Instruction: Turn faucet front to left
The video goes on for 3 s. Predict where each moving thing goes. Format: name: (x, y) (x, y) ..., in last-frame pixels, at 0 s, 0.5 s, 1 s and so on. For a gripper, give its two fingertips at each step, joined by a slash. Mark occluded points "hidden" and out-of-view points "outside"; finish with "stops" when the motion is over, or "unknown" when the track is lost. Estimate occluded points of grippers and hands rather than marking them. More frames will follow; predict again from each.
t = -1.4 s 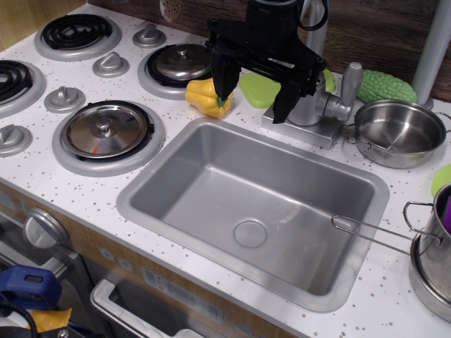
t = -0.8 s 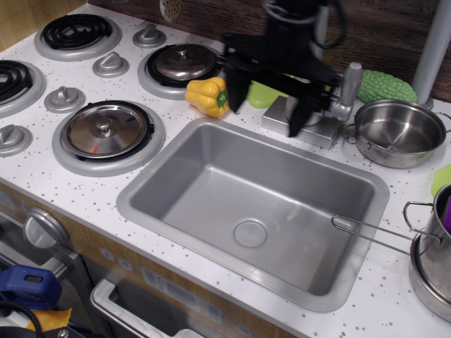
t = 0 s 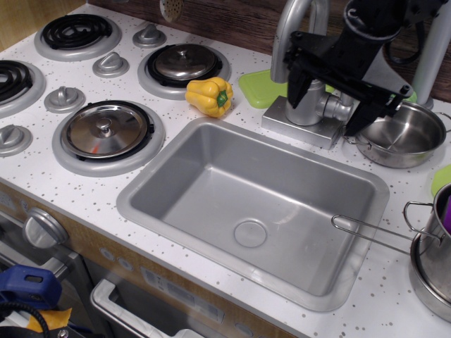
gray faucet spout: (299, 35) (292, 33) (285, 31) (280, 29) (280, 28) (282, 27) (285, 27)
black gripper: (293, 108)/(348, 135) (288, 94)/(340, 121) (272, 93)/(320, 120) (255, 82)/(299, 108) (250, 65)/(291, 91) (245, 57)/(282, 84) (240, 49)/(273, 77)

